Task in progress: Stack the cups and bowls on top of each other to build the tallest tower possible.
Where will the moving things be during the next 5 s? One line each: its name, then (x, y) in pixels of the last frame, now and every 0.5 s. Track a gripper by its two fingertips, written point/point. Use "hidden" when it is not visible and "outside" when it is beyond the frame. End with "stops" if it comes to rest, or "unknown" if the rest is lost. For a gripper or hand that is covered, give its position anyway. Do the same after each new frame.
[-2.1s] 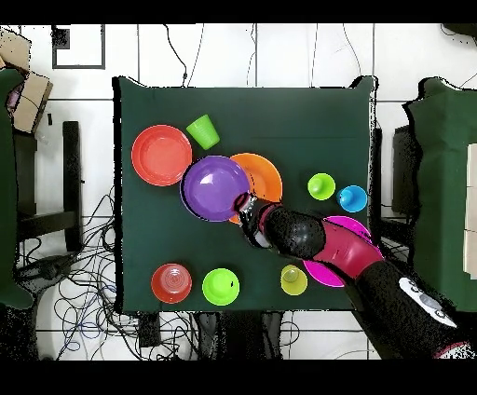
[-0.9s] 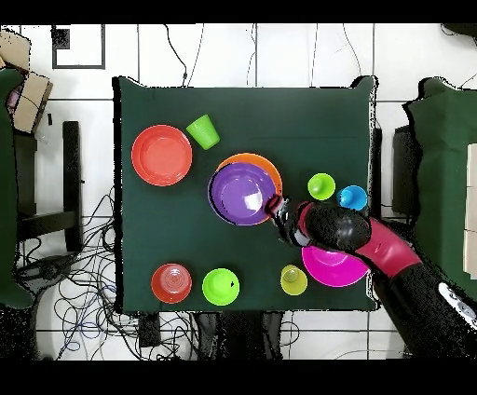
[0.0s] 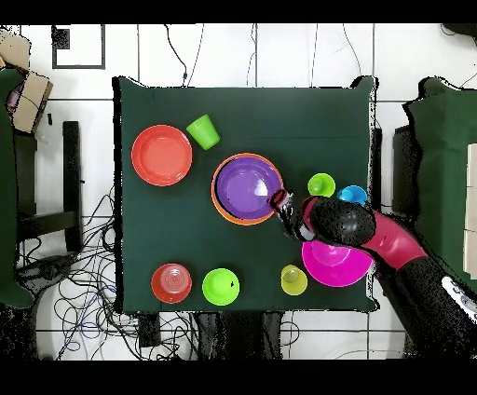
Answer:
gripper: (272, 202)/(272, 202) (272, 202)/(272, 202) (265, 197)/(275, 205) (264, 197)/(275, 204) (262, 195)/(273, 202) (242, 185)/(255, 191) (250, 191)/(263, 197) (217, 219)/(234, 222) (179, 254)/(197, 257) (182, 270)/(199, 275) (153, 293)/(168, 298)

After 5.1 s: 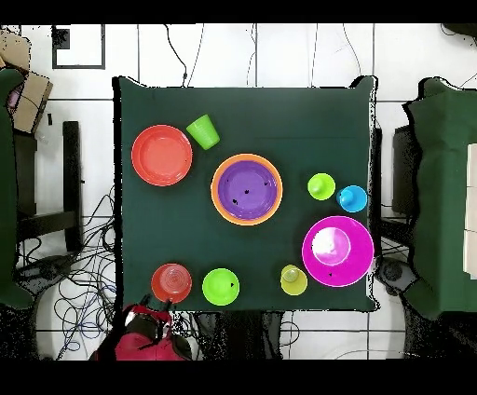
small red bowl: (171, 283) (171, 283) (171, 283) (171, 283) (172, 285) (169, 288) (159, 292) stops
small green bowl: (221, 287) (221, 287) (221, 287) (221, 287) (223, 286) (230, 283) stops
gripper: (153, 295)/(168, 299) (164, 297)/(178, 302) (176, 301)/(189, 306) (183, 303)/(195, 309) (193, 289)/(205, 296) (194, 286)/(205, 293) (186, 280)/(198, 287) (196, 265)/(208, 273) (188, 263)/(200, 271) (168, 266)/(181, 273) (172, 263)/(185, 269)

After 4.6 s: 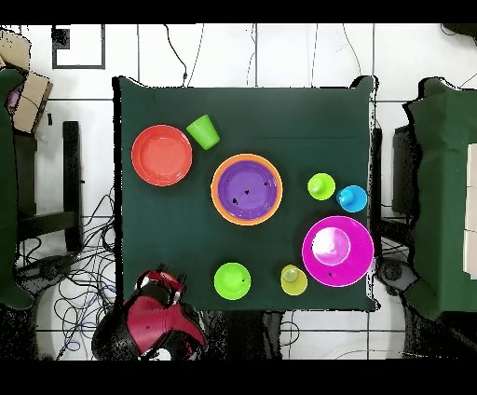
small red bowl: (157, 292) (157, 292) (156, 293) (152, 294) (152, 294) (152, 294) (153, 297) (157, 302) (163, 304) (162, 304) (154, 304)
gripper: (168, 265)/(181, 272) (175, 263)/(188, 269) (175, 273)/(187, 277) (164, 279)/(178, 282) (162, 275)/(176, 279) (156, 294)/(169, 297) (162, 307)/(175, 309) (180, 304)/(193, 307) (186, 301)/(199, 304) (186, 302)/(199, 306) (182, 300)/(194, 302)

